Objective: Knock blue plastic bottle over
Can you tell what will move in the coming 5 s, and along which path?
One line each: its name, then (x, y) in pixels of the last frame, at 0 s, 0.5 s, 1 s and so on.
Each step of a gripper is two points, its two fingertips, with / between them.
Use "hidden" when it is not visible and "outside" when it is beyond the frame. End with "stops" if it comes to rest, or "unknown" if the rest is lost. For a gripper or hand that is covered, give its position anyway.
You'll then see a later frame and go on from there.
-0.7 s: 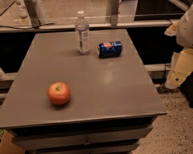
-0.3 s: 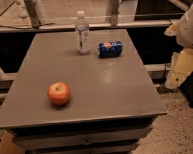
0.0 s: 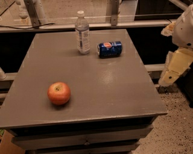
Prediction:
clear plastic bottle with blue label: (83, 35) (83, 35) (83, 35) (83, 35) (83, 35) (83, 35) (83, 35) (83, 35) (81, 34) (80, 34) (78, 34)
robot gripper: (162, 84)/(163, 32) (143, 76)/(149, 35) (124, 69)/(133, 34) (111, 64)/(121, 32) (110, 63)/(120, 32) (101, 57)/(111, 25) (92, 47)/(102, 17) (81, 44)/(91, 15) (76, 46)/(85, 18) (74, 50)/(82, 23) (75, 54)/(82, 27)

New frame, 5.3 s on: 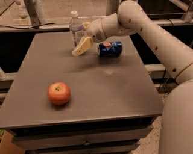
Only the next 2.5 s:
clear plastic bottle with blue label: (77, 34) (73, 41) (65, 59) (60, 63) (50, 63) (55, 63)
robot gripper: (74, 53)/(81, 25) (71, 51)/(75, 21) (67, 50)/(69, 20) (69, 49)/(72, 19) (77, 45)/(82, 15) (97, 35)/(106, 4)

